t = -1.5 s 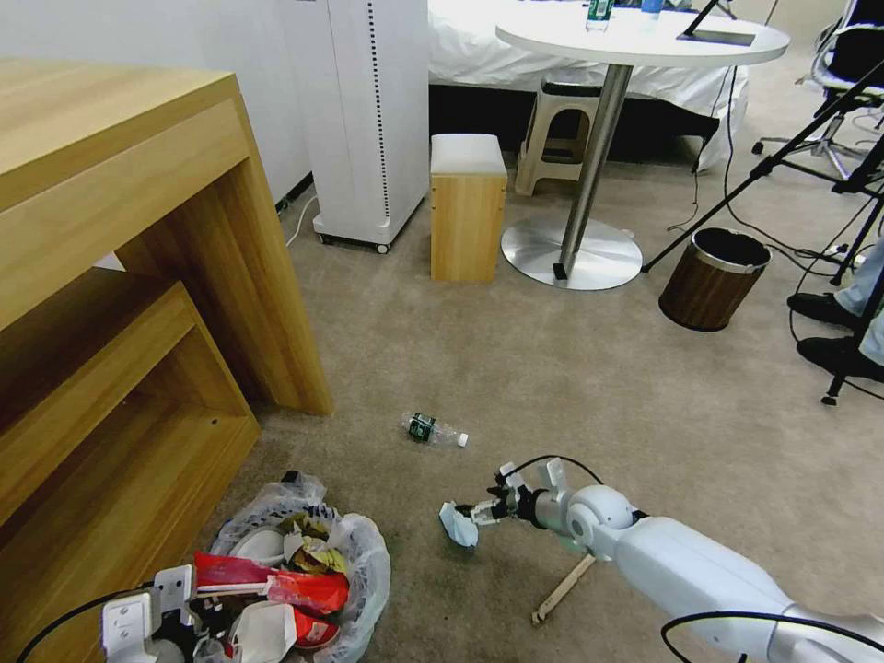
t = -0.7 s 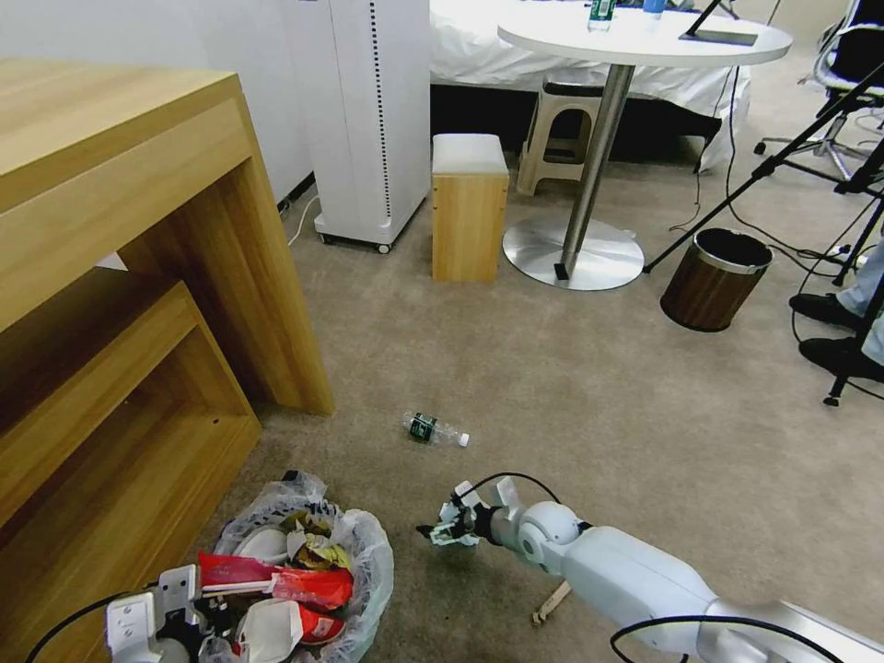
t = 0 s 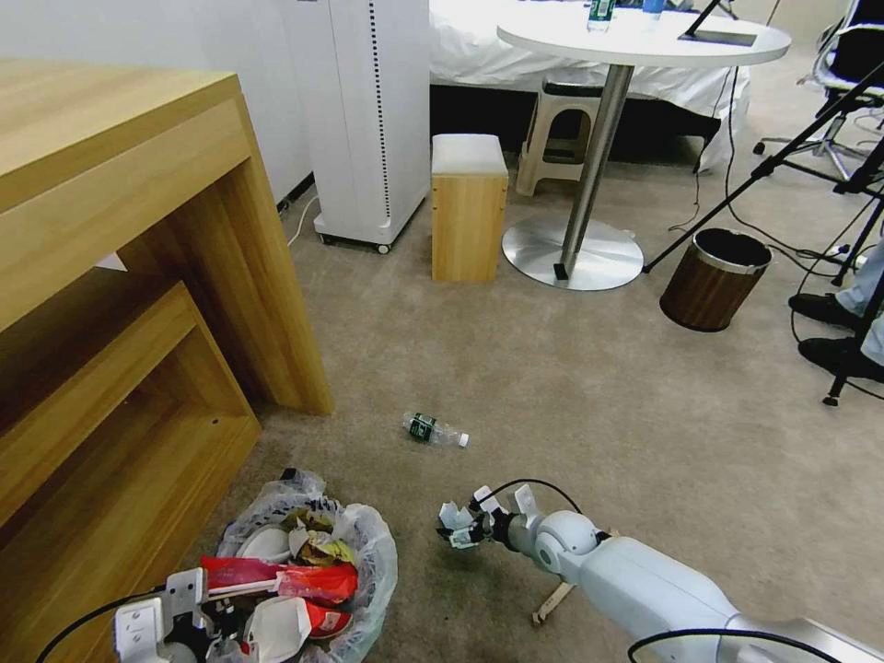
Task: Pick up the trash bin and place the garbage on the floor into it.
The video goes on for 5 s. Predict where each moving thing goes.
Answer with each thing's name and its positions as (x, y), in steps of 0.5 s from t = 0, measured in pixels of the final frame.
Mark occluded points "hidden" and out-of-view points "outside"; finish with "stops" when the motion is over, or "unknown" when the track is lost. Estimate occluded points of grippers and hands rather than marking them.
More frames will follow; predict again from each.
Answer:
trash bin with plastic liner: (303, 583) (307, 579) (311, 575) (314, 578) (316, 587) (316, 575) (315, 565) (311, 558) (307, 558) (303, 558) (300, 561)
light blue face mask: (459, 525) (459, 524) (460, 523) (460, 517) (460, 510) (450, 511) (434, 459) (412, 359) (332, 417) (253, 475) (286, 503)
robot's left gripper: (222, 603) (228, 606) (238, 608) (236, 607) (232, 605) (232, 587) (230, 583) (227, 576) (224, 574) (218, 573) (214, 576)
robot's right gripper: (460, 519) (455, 523) (469, 525) (467, 517) (464, 515) (456, 516) (439, 454) (417, 370) (376, 364) (262, 474) (303, 516)

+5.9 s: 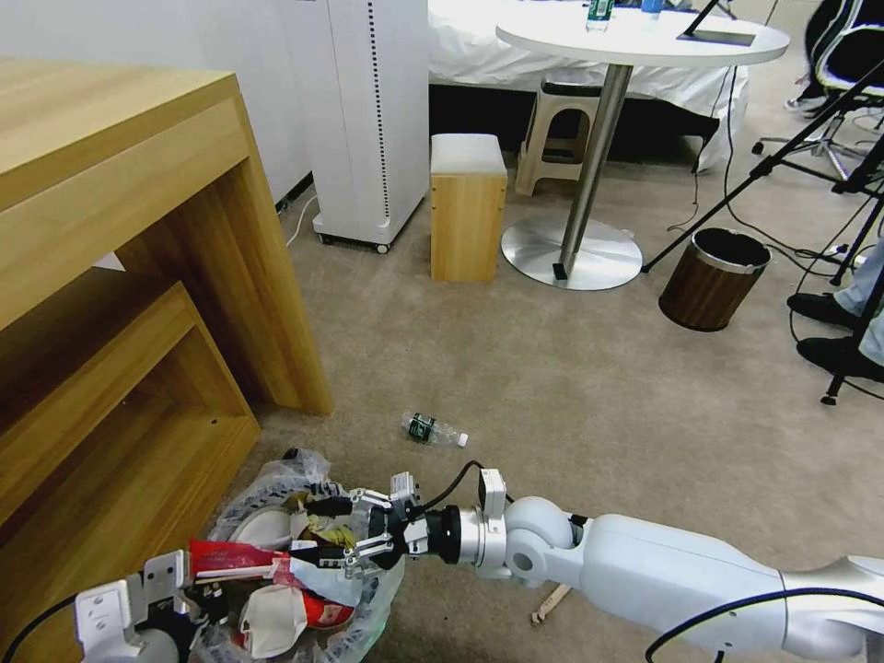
trash bin with plastic liner: (297, 569) (302, 571) (319, 578) (326, 579) (329, 585) (328, 591) (326, 598) (324, 605) (321, 609) stops
light blue face mask: (325, 577) (322, 620) (334, 632) (341, 637) (343, 642) (342, 645) (341, 651) (339, 655) stops
robot's left gripper: (212, 586) (212, 589) (228, 596) (235, 596) (240, 608) (237, 608) (234, 620) (230, 629) (224, 635) (223, 639) (222, 645)
robot's right gripper: (319, 528) (347, 382) (524, 376) (593, 417) (641, 480) (657, 483) (641, 498) (603, 516) (608, 557) (617, 564) (624, 551)

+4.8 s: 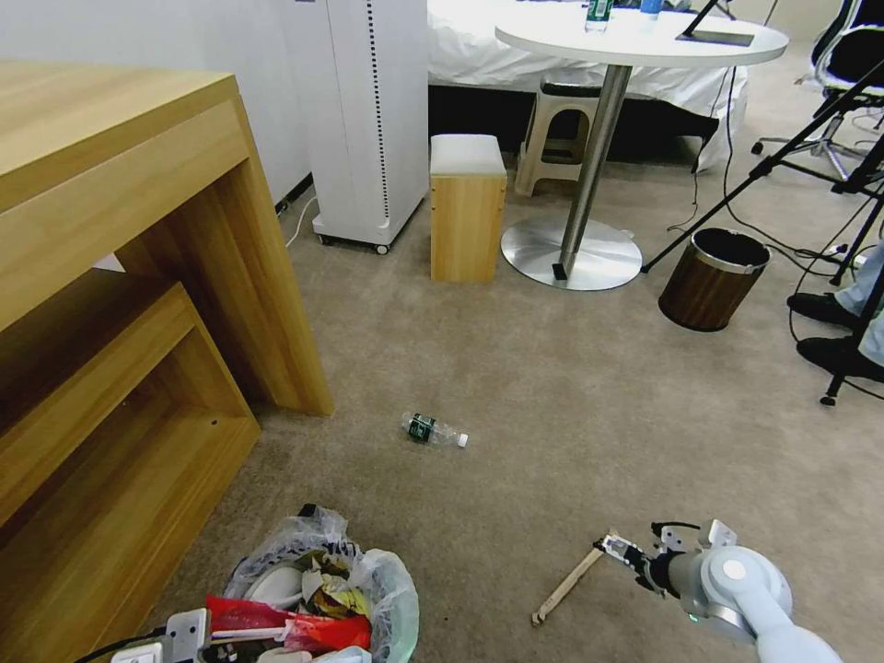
robot's right gripper: (623, 563) (625, 538) (619, 526) (618, 537) (626, 546) (638, 553) (637, 564) (618, 563) (600, 553) (581, 551) (591, 548)

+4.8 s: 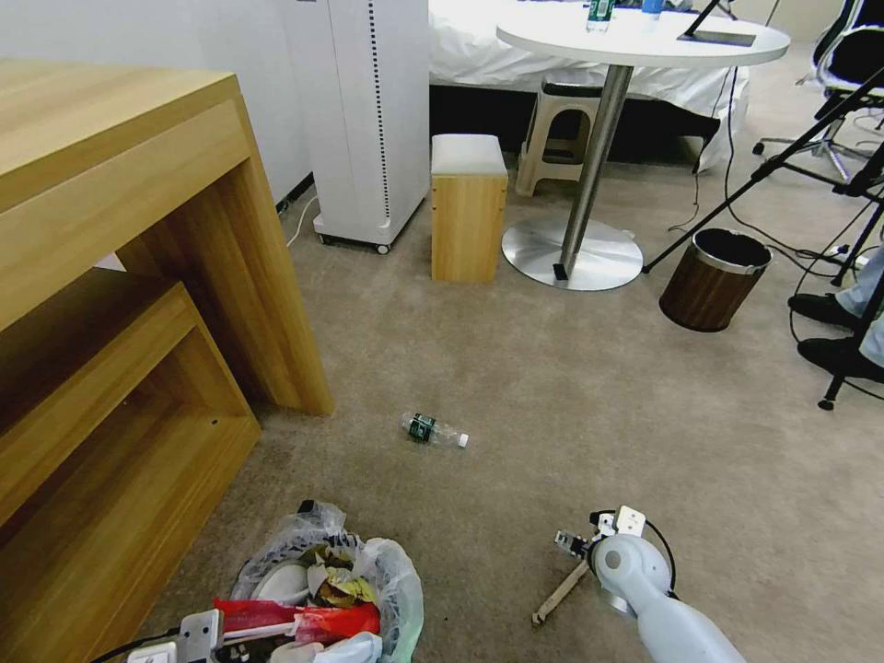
trash bin with plastic liner: (323, 608) (327, 606) (330, 605) (332, 603) (334, 601) (336, 599) (336, 598) (336, 600) (333, 591) (326, 575) (321, 562)
light blue face mask: (347, 652) (349, 651) (351, 651) (353, 649) (356, 647) (360, 644) (359, 643) (358, 649) (354, 643) (348, 625) (346, 608)
long tan stick: (575, 576) (575, 576) (575, 576) (575, 577) (576, 577) (599, 598) (612, 598) (629, 579) (630, 544) (614, 477) (591, 389)
robot's left gripper: (234, 646) (240, 642) (242, 640) (245, 643) (250, 644) (255, 645) (254, 644) (245, 650) (237, 628) (239, 604) (242, 589)
robot's right gripper: (587, 549) (595, 545) (594, 544) (603, 544) (611, 543) (614, 544) (618, 536) (647, 505) (634, 499) (632, 423) (609, 331)

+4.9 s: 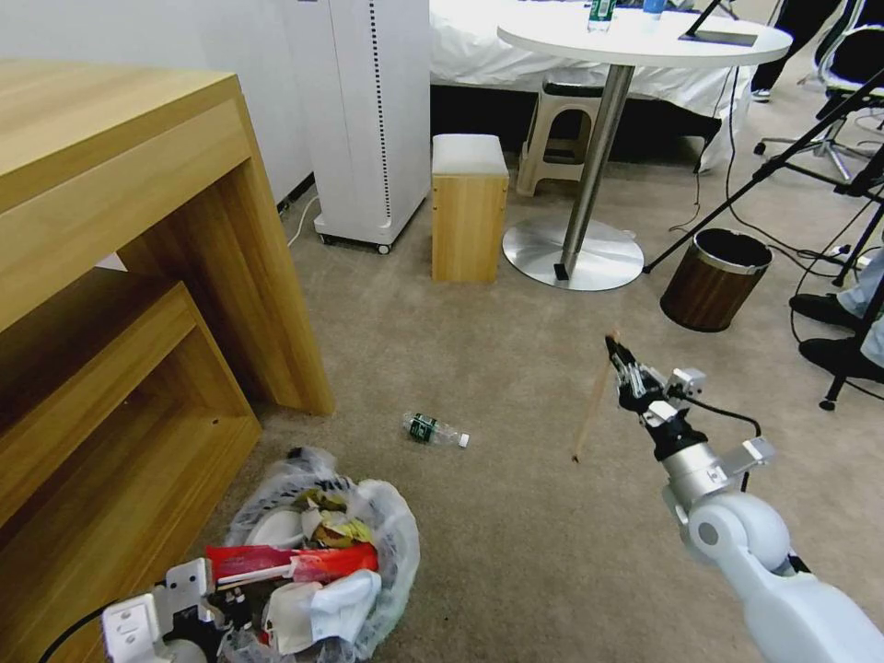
trash bin with plastic liner: (318, 561) (336, 566) (342, 541) (342, 525) (345, 524) (348, 528) (346, 528) stops
light blue face mask: (344, 606) (352, 615) (359, 581) (357, 561) (361, 557) (363, 561) (362, 559) (360, 561) (362, 556) (363, 553) (360, 545)
long tan stick: (595, 396) (576, 358) (560, 349) (533, 334) (476, 314) (409, 326) (344, 347) (285, 358) (262, 401) (267, 430) (295, 450)
robot's left gripper: (233, 590) (252, 575) (263, 538) (266, 523) (269, 526) (274, 530) (272, 529) (271, 534) (271, 532) (273, 531) (271, 525)
robot's right gripper: (615, 347) (596, 310) (582, 304) (548, 280) (487, 260) (408, 278) (327, 297) (277, 308) (249, 355) (251, 386) (282, 401)

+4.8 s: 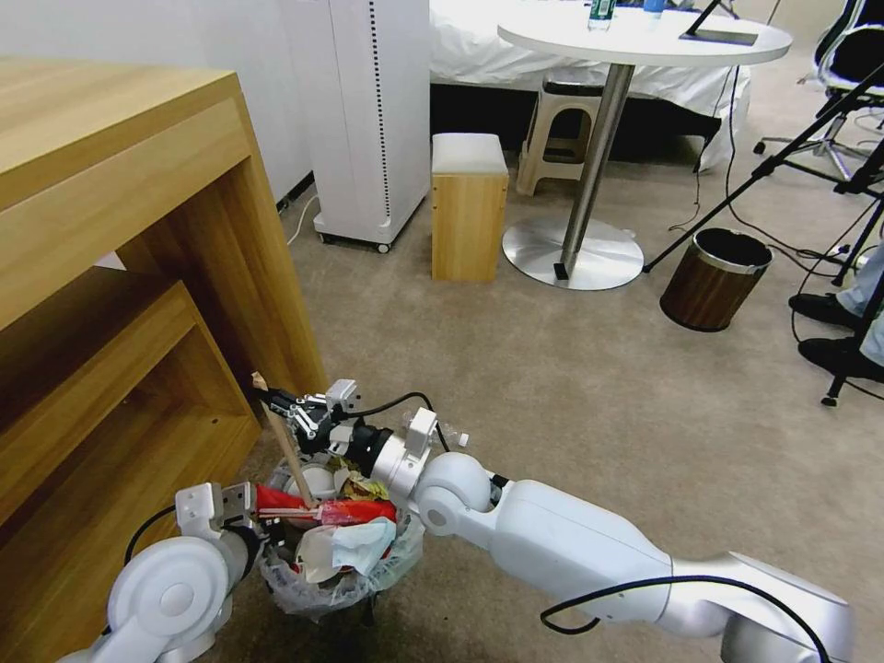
trash bin with plastic liner: (341, 528) (338, 526) (336, 525) (337, 523) (335, 518) (340, 512) (339, 510) (320, 512) (301, 516) (288, 522) (290, 531)
light blue face mask: (362, 546) (358, 543) (355, 542) (355, 542) (351, 543) (356, 542) (356, 543) (338, 546) (320, 548) (310, 552) (312, 563)
long tan stick: (286, 446) (308, 455) (320, 465) (292, 476) (275, 477) (278, 470) (276, 468) (255, 471) (233, 474) (214, 483) (218, 492)
robot's left gripper: (272, 526) (265, 519) (265, 517) (265, 519) (259, 520) (263, 517) (268, 511) (262, 512) (219, 519) (204, 531) (207, 540)
robot's right gripper: (271, 396) (307, 416) (306, 422) (304, 418) (342, 382) (494, 295) (624, 357) (650, 402) (642, 405) (639, 407) (620, 407)

